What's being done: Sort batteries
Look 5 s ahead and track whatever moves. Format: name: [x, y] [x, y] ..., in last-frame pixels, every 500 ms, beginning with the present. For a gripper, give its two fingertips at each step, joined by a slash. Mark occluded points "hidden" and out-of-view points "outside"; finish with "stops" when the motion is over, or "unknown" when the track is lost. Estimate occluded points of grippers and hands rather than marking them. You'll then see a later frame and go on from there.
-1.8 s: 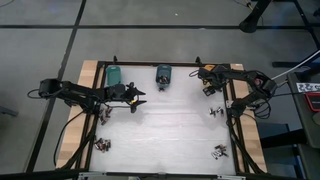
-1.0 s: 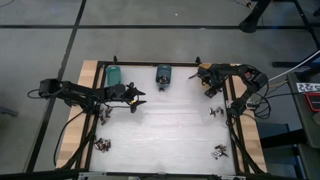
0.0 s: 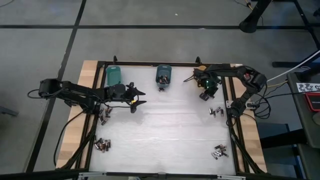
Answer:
robot's right gripper: [211, 97]/[212, 96] [193, 92]/[194, 91] [166, 82]/[167, 81] [163, 78]/[165, 76] [172, 73]/[178, 69] [188, 78]/[189, 78] [199, 76]/[199, 76] [182, 76]/[182, 76] [162, 91]/[162, 91] [162, 88]/[162, 88] [162, 87]/[162, 87]

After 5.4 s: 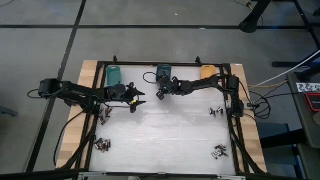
black battery: hidden hidden [163, 93] [164, 96] [165, 98] [165, 100] [166, 102] [166, 104] [167, 106] stops
black battery: hidden [167, 111] [164, 119] [167, 132] hidden hidden hidden [172, 123] [172, 118] [172, 112] [172, 109]
robot's right gripper: [162, 88]/[162, 88] [159, 95]/[159, 95] [185, 135]/[185, 135] [187, 136]/[187, 136] [169, 151]/[169, 151] [167, 150]/[167, 150] [171, 128]/[171, 128] [171, 114]/[172, 109] [180, 124]/[181, 118] [183, 125]/[184, 121] [179, 114]/[179, 114]

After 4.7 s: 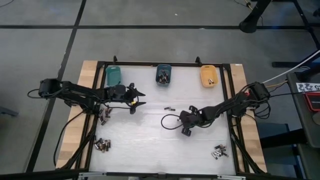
black battery: [167, 108] [167, 108] [167, 108] [167, 108] [167, 108] [167, 108] [166, 106] [165, 105] [163, 101] [160, 96] [157, 93]
black battery: [172, 109] [172, 109] [172, 109] [172, 109] [172, 109] [172, 109] [172, 109] [172, 109] [168, 106] [163, 91] [163, 74]
robot's left gripper: [146, 96]/[146, 103] [148, 90]/[149, 97] [145, 85]/[146, 92] [144, 86]/[145, 92] [145, 86]/[145, 92] [144, 86]/[144, 92] [144, 86]/[144, 92] [144, 85]/[144, 92] [138, 78]/[140, 84] [135, 76]/[138, 82] [136, 71]/[139, 77]
robot's right gripper: [182, 122]/[182, 121] [186, 99]/[186, 99] [205, 79]/[205, 78] [207, 78]/[210, 78] [190, 82]/[194, 79] [173, 105]/[175, 100] [172, 111]/[173, 106] [172, 112]/[173, 110] [170, 112]/[170, 112] [161, 92]/[161, 91] [165, 73]/[165, 73]

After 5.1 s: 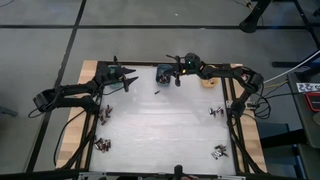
black battery: [163, 73] [154, 69] [150, 72] [150, 72] [150, 72] [150, 72] [150, 72] [147, 69] hidden hidden hidden
robot's left gripper: [136, 71]/[138, 77] [139, 68]/[140, 74] [147, 69]/[148, 76] [150, 69]/[151, 76] [152, 70]/[153, 77] [152, 71]/[152, 75] [152, 73]/[152, 74] [149, 68]/[149, 68] [129, 73]/[130, 73] [116, 77]/[117, 77] [113, 76]/[118, 77]
robot's right gripper: [164, 73]/[164, 72] [156, 70]/[156, 69] [152, 73]/[152, 72] [152, 73]/[152, 72] [152, 73]/[151, 72] [152, 73]/[151, 72] [152, 73]/[151, 72] [152, 67]/[152, 62] [155, 63]/[155, 56] stops

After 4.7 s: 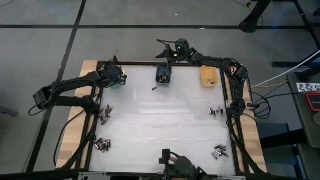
robot's left gripper: [115, 77]/[116, 77] [121, 70]/[125, 71] [148, 74]/[150, 77] [153, 79]/[155, 83] [154, 85]/[156, 90] [153, 88]/[154, 91] [153, 89]/[153, 89] [135, 76]/[136, 76] [116, 77]/[116, 77] [115, 76]/[119, 77] [138, 63]/[141, 66]
robot's right gripper: [156, 64]/[156, 58] [156, 66]/[156, 60] [159, 66]/[159, 59] [166, 69]/[166, 63] stops

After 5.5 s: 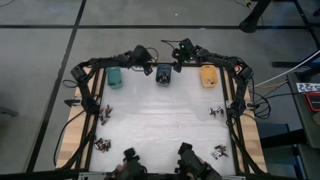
robot's left gripper: [150, 62]/[151, 65] [154, 61]/[156, 63] [153, 65]/[153, 65] [154, 64]/[154, 64] [153, 67]/[153, 67] [150, 71]/[150, 71] [148, 65]/[148, 65] [149, 69]/[149, 69] [150, 66]/[150, 66] [152, 66]/[152, 66] [144, 68]/[144, 68]

